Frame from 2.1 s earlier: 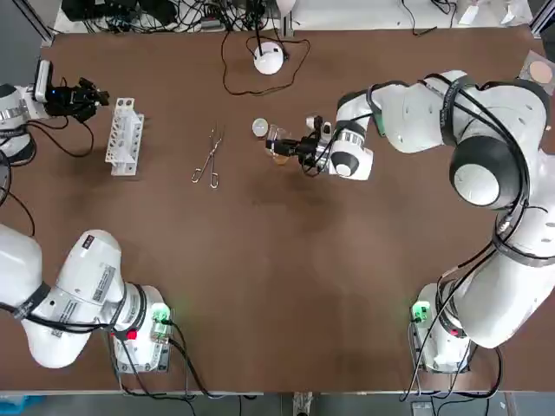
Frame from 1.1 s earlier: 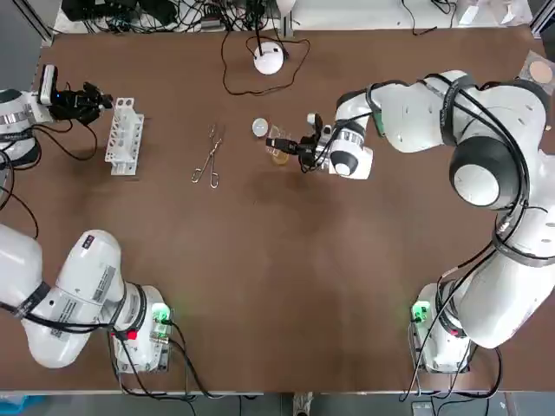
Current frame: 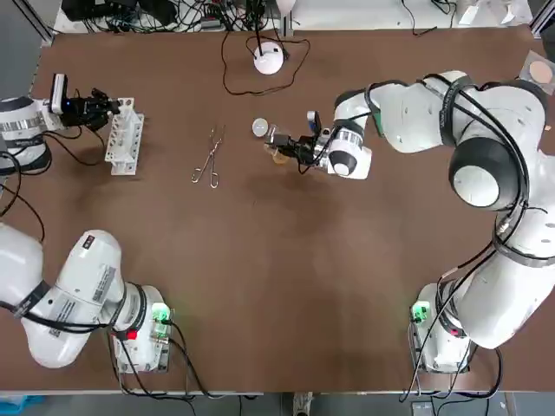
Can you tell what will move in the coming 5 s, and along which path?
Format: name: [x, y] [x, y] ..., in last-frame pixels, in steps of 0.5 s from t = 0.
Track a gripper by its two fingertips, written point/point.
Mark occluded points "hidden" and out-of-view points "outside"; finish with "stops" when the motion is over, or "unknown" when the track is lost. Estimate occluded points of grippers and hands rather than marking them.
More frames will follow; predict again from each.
left gripper: [120, 104]/[119, 111] [117, 107]/[117, 114] [118, 109]/[118, 116] [120, 111]/[119, 118] [121, 112]/[120, 119] [122, 115]/[122, 122] [123, 116]/[122, 123] [122, 114]/[121, 125] [120, 108]/[118, 129] [107, 95]/[105, 123] [75, 75]/[74, 103]
right gripper: [265, 140]/[268, 141] [265, 137]/[268, 140] [265, 135]/[268, 140] [265, 134]/[268, 140] [265, 133]/[268, 140] [265, 133]/[268, 140] [265, 132]/[268, 140] stops

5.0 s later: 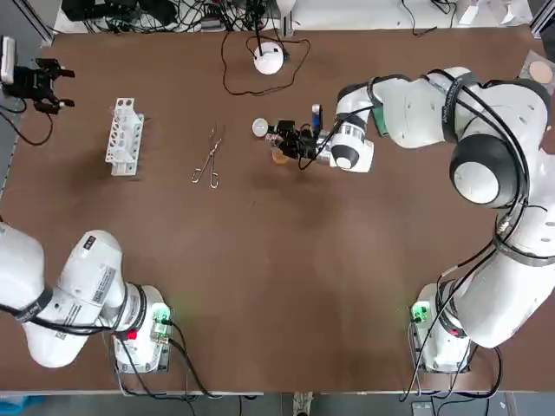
left gripper: [75, 75]/[74, 103] [72, 59]/[71, 83] [78, 45]/[78, 64] [94, 35]/[99, 50] [110, 26]/[115, 40] [120, 16]/[124, 30] [123, 8]/[127, 22] outside outside outside outside
right gripper: [267, 128]/[270, 142] [267, 127]/[270, 142] [268, 126]/[271, 142] [268, 123]/[271, 140] [269, 120]/[272, 139] stops

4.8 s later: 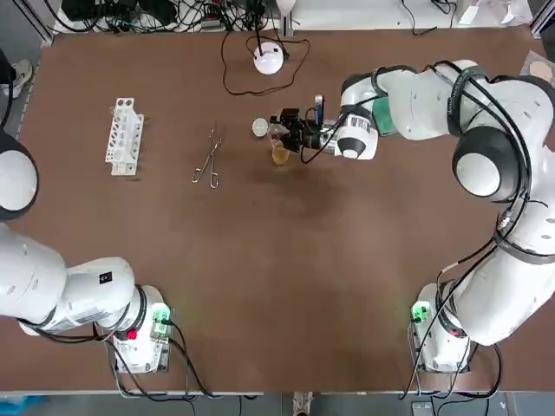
small clear glass beaker: [277, 128] [277, 127] [280, 124] [282, 123] [284, 122] [286, 112] [300, 101] [322, 104] [344, 106] [369, 108] [395, 122]
right gripper: [270, 119]/[272, 137] [271, 118]/[274, 134] [274, 119]/[276, 130] [275, 122]/[278, 129] [277, 124]/[279, 128] [277, 114]/[280, 119] [290, 107]/[294, 111] [313, 111]/[317, 109] [336, 116]/[339, 107] [361, 120]/[365, 105] [387, 131]/[391, 115]

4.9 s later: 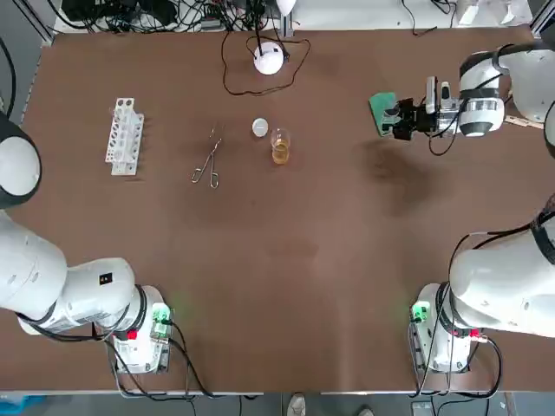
small clear glass beaker: [391, 120] [411, 133] [419, 142] [420, 151] [422, 157] [423, 160] [423, 165] stops
right gripper: [383, 128]/[388, 112] [404, 143]/[406, 126] [412, 152]/[414, 135] [414, 161]/[415, 144] [415, 166]/[417, 148] [418, 169]/[419, 151] [418, 173]/[419, 155] [417, 174]/[418, 156] [417, 176]/[417, 155] stops

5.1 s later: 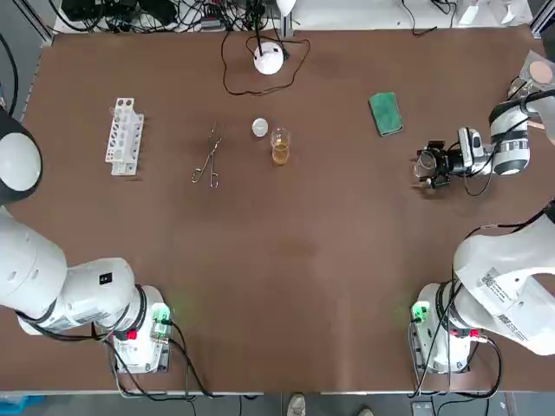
right gripper: [420, 179]/[417, 153] [420, 178]/[418, 151] [423, 177]/[420, 150] [422, 177]/[419, 149] [424, 174]/[420, 146] [429, 166]/[424, 138] [431, 150]/[426, 124] [430, 129]/[425, 106] [424, 109]/[420, 90] [415, 89]/[414, 75] [405, 66]/[407, 57]

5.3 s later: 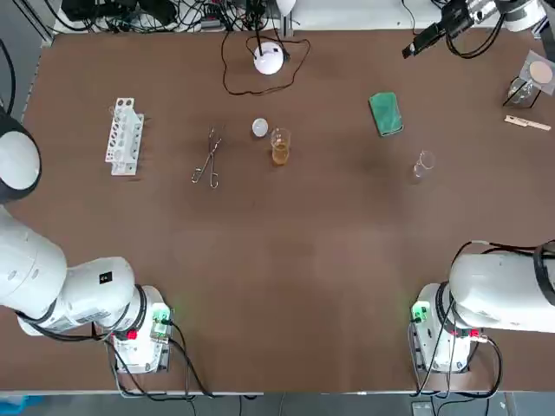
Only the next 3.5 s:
right gripper: [404, 56]/[403, 52] [408, 58]/[424, 56] [422, 45]/[445, 43] [443, 23]/[472, 21] outside [467, 9]/[499, 7] [467, 8]/[499, 6] outside

